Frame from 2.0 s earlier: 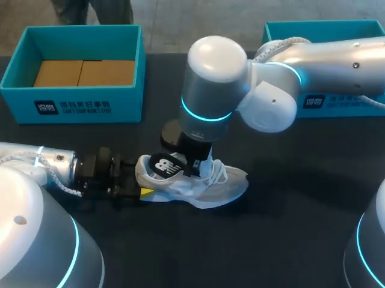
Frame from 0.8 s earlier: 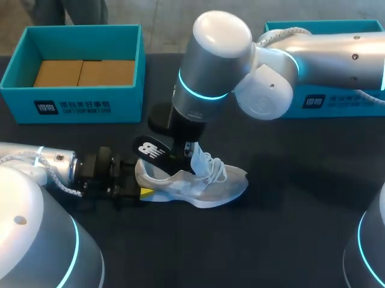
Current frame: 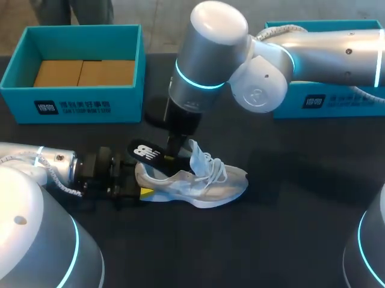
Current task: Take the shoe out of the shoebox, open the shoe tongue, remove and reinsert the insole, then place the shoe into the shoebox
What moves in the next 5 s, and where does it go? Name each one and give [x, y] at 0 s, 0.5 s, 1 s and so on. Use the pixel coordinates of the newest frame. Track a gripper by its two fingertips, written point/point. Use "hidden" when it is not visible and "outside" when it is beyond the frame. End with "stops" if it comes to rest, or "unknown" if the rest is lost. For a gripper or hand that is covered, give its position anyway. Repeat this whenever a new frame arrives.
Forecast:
black insole with white logo: [176, 165] [176, 165] [176, 165] [176, 165] [175, 164] [171, 162] [161, 147] [158, 134] [158, 134] [157, 128] [153, 112]
robot's right gripper: [169, 158]/[171, 146] [166, 155]/[168, 144] [169, 154]/[169, 144] [165, 157]/[165, 150] [159, 162]/[159, 157] [154, 155]/[154, 155] [146, 133]/[146, 132] [143, 117]/[143, 116] [143, 117]/[143, 116] [142, 114]/[142, 114] [140, 98]/[140, 98]

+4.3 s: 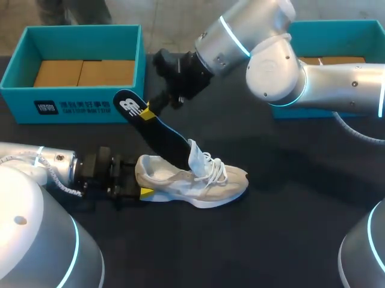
black insole with white logo: [158, 134] [155, 118] [151, 103] [148, 88] [151, 80] [160, 79] [160, 80] [163, 78] [171, 75] [187, 77] [203, 78]
robot's right gripper: [143, 117]/[143, 116] [140, 103]/[140, 103] [138, 89]/[138, 89] [136, 69]/[136, 69] [141, 60]/[141, 60] [150, 59]/[150, 58] [150, 59]/[150, 59] [151, 59]/[151, 58] [160, 53]/[160, 53] [179, 48]/[179, 48] [192, 50]/[192, 50]

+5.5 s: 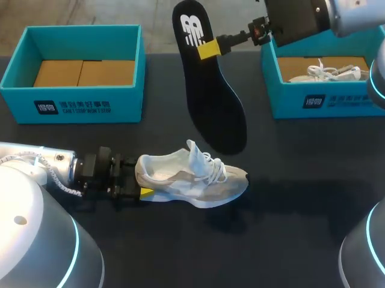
black insole with white logo: [211, 80] [222, 78] [238, 81] [250, 88] [248, 104] [247, 104] stops
robot's left gripper: [154, 169]/[154, 190] [154, 169]/[154, 190] [154, 169]/[153, 190] [154, 169]/[153, 190] [154, 169]/[153, 190] [154, 169]/[153, 190] [154, 169]/[153, 190] [154, 169]/[153, 190] [154, 169]/[153, 191] [147, 167]/[146, 194] [142, 165]/[138, 192]
robot's right gripper: [199, 53]/[199, 53] [210, 49]/[210, 49] [237, 46]/[237, 46] [241, 54]/[242, 54] [242, 70]/[242, 71] [240, 71]/[240, 71] [238, 69]/[238, 69] stops

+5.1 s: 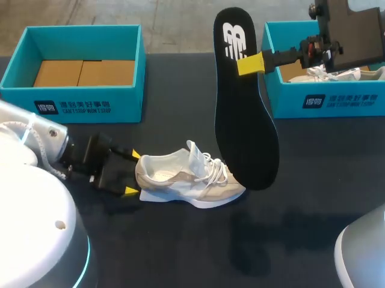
robot's left gripper: [141, 163]/[136, 191] [140, 158]/[134, 187] [139, 158]/[134, 186] [139, 156]/[134, 185] [143, 156]/[138, 185] [149, 156]/[145, 185] [150, 155]/[147, 183] [150, 155]/[147, 183] [155, 147]/[152, 175] [167, 143]/[165, 170] [177, 144]/[174, 170]

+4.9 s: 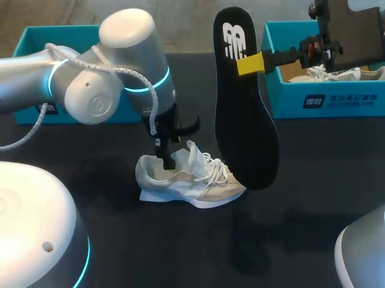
beige and white sneaker: [191, 180] [191, 180] [191, 180] [190, 179] [190, 177] [186, 175] [183, 174] [181, 171] [185, 166] [191, 162] [202, 162]
robot's left gripper: [176, 144]/[173, 169] [181, 146]/[179, 171] [181, 147]/[178, 171] [187, 148]/[184, 172] [185, 156]/[183, 165] [181, 161]/[181, 162] [177, 158]/[177, 159] [179, 156]/[178, 156] [184, 146]/[183, 147] [195, 147]/[194, 147] [209, 150]/[207, 150]

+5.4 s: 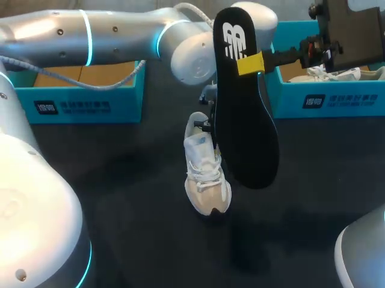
black insole with white logo: [245, 103] [245, 103] [245, 103] [245, 103] [245, 103] [246, 99] [253, 79] [258, 66] [260, 55] [253, 54] [239, 60]
robot's left gripper: [213, 155]/[212, 155] [228, 153]/[211, 152] [239, 130]/[207, 134] [231, 113]/[197, 121] [226, 111]/[194, 122] [225, 101]/[195, 116] [219, 82]/[194, 104] [210, 58]/[194, 85] [196, 47]/[188, 77] [192, 45]/[191, 74] [196, 47]/[197, 75]
robot's right gripper: [238, 68]/[238, 68] [238, 68]/[238, 68] [238, 68]/[238, 68] [238, 68]/[238, 68] [238, 68]/[238, 68] [238, 68]/[238, 68] [252, 42]/[252, 43] [257, 27]/[257, 28] [258, 19]/[258, 20] [253, 22]/[253, 23] [238, 30]/[238, 31]

